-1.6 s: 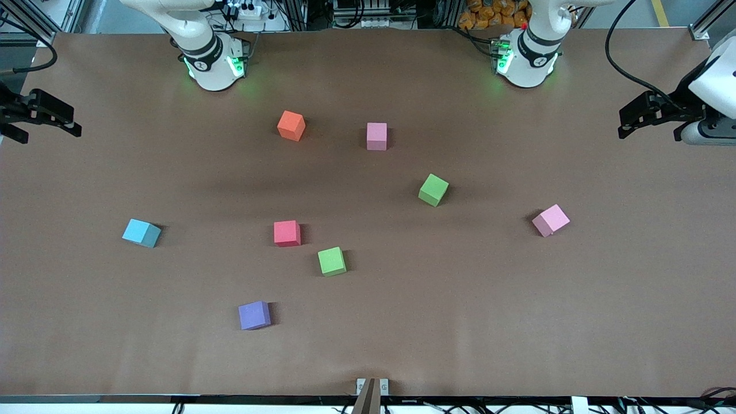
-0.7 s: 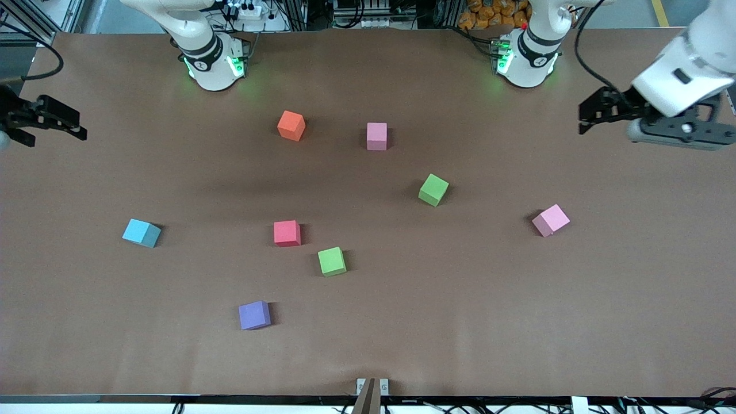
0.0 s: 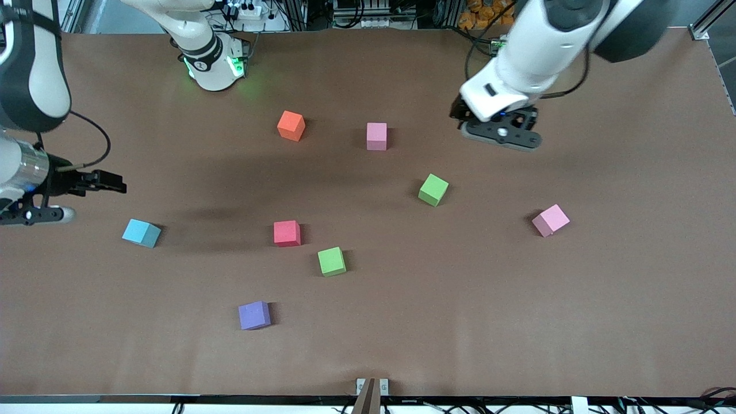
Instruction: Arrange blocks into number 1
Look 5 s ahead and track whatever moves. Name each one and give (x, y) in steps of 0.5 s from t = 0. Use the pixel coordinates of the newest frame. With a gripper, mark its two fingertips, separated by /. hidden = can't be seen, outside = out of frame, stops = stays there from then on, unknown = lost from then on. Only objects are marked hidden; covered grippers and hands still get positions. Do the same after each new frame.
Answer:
pink block: (376, 136) (376, 136) (376, 136) (376, 136) hidden hidden hidden hidden (374, 108) hidden (374, 107)
light blue block: (141, 233) (141, 233) (141, 233) (141, 233) (142, 234) (144, 234) (150, 235) (157, 233) (162, 229) (193, 226) (261, 223)
robot's left gripper: (462, 127)/(503, 136) (386, 125)/(421, 131) (358, 123)/(390, 126) (360, 127)/(389, 128) (365, 132)/(393, 133) (362, 133)/(388, 134) (366, 129)/(383, 130) (363, 106)/(380, 106) (363, 103)/(383, 103) (358, 121)/(387, 118) (423, 173)/(457, 176)
robot's right gripper: (86, 192)/(124, 189) (86, 215)/(117, 218) (99, 224)/(127, 229) (117, 230)/(142, 236) (125, 230)/(149, 237) (134, 233)/(149, 237) (142, 234)/(158, 238) (146, 232)/(163, 236) (153, 229)/(169, 232) (181, 228)/(198, 228) (250, 225)/(270, 220)

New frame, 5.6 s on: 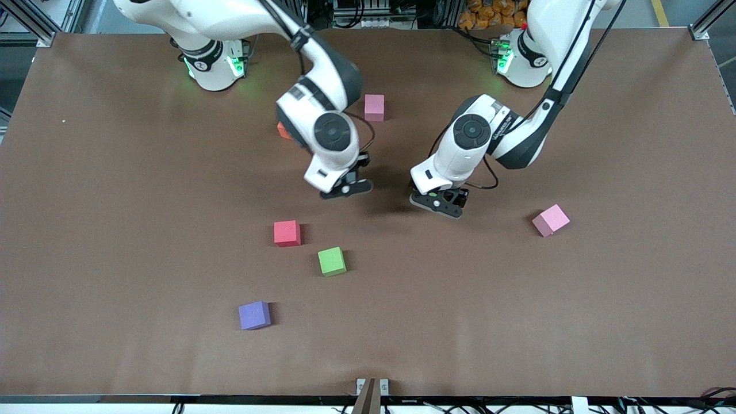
green block: hidden (434, 190) (434, 189) (440, 190) (445, 193) (449, 195) (453, 196) (437, 186) hidden hidden (379, 146)
robot's left gripper: (418, 194)/(448, 205) (418, 191)/(445, 204) (421, 184)/(447, 197) (431, 190)/(448, 198) (437, 190)/(455, 198) (439, 192)/(458, 199) (443, 190)/(463, 197) (423, 181)/(443, 185) (392, 159)/(412, 161) (372, 152)/(391, 153) (367, 148)/(385, 149)
robot's right gripper: (333, 171)/(352, 168) (357, 151)/(375, 149) (363, 143)/(380, 141) (366, 136)/(383, 135) (367, 130)/(384, 129) (367, 126)/(386, 127) (366, 127)/(394, 128) (326, 171)/(357, 173) (286, 213)/(317, 212) (280, 229)/(310, 223) (276, 234)/(306, 226)

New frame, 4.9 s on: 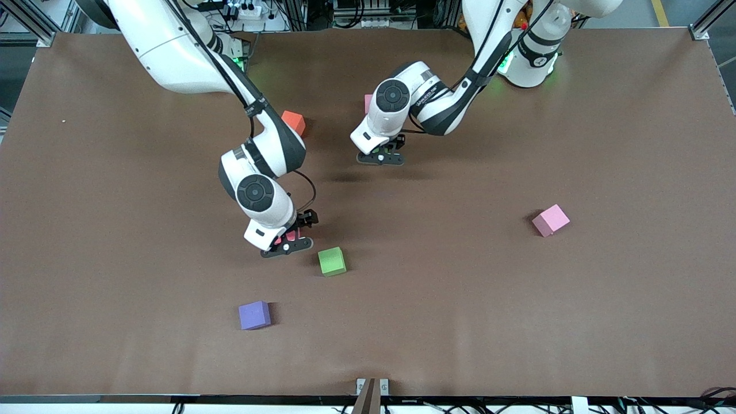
red block: (287, 233) (287, 233) (288, 234) (290, 234) (305, 226) (328, 210) hidden hidden hidden hidden hidden
robot's left gripper: (366, 148)/(385, 149) (367, 147)/(385, 148) (367, 145)/(385, 146) (366, 145)/(386, 146) (361, 149)/(388, 146) (407, 180)/(439, 178) (503, 214)/(536, 219) (529, 215)/(562, 220) (546, 216)/(578, 216) (538, 219)/(568, 212) (543, 222)/(567, 214)
robot's right gripper: (277, 233)/(307, 225) (267, 238)/(298, 230) (270, 240)/(300, 232) (277, 239)/(297, 234) (295, 229)/(314, 225) (325, 207)/(345, 204) (361, 170)/(380, 167) (365, 163)/(384, 160) (369, 166)/(387, 163) (370, 164)/(389, 162) (366, 172)/(394, 170)

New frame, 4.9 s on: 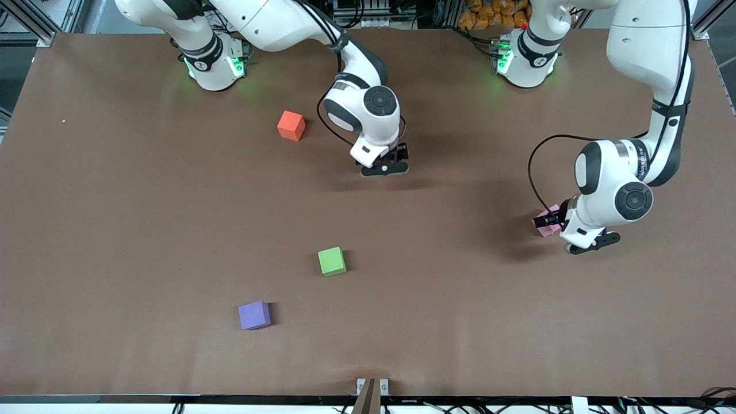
pink block: (551, 220) (552, 222) (519, 224) (466, 212) hidden (396, 184) (390, 181) (384, 178) (383, 178) hidden (383, 178)
robot's left gripper: (539, 222)/(568, 213) (548, 223)/(565, 219) (515, 223)/(533, 222) (460, 211)/(477, 210) (408, 194)/(425, 193) (387, 185)/(404, 185) (380, 180)/(396, 179) (375, 176)/(391, 176) (369, 177)/(397, 176) (375, 195)/(407, 192) (447, 214)/(482, 210)
robot's right gripper: (367, 166)/(395, 163) (336, 204)/(367, 204) (263, 244)/(294, 244) (207, 245)/(242, 241) (204, 220)/(237, 215) (203, 200)/(236, 194) (180, 203)/(215, 196) (126, 191)/(166, 180) (63, 162)/(109, 152) (40, 153)/(89, 146) (36, 153)/(87, 146)

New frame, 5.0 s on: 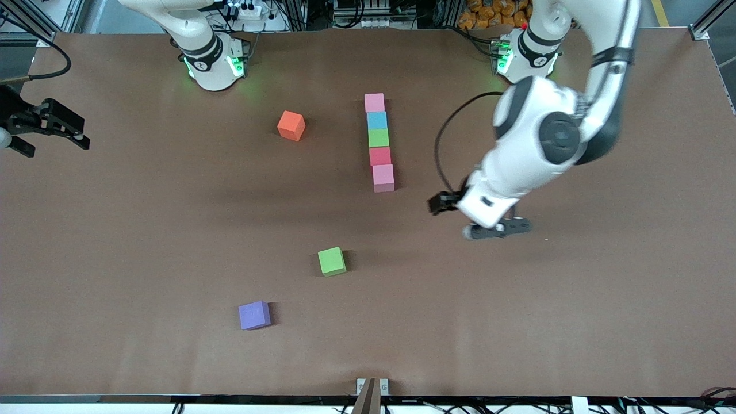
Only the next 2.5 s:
robot's left gripper: (436, 213)/(471, 208) (550, 210)/(591, 208) (592, 157)/(641, 155) (608, 136)/(658, 132) (618, 134)/(668, 130) (608, 135)/(656, 133)

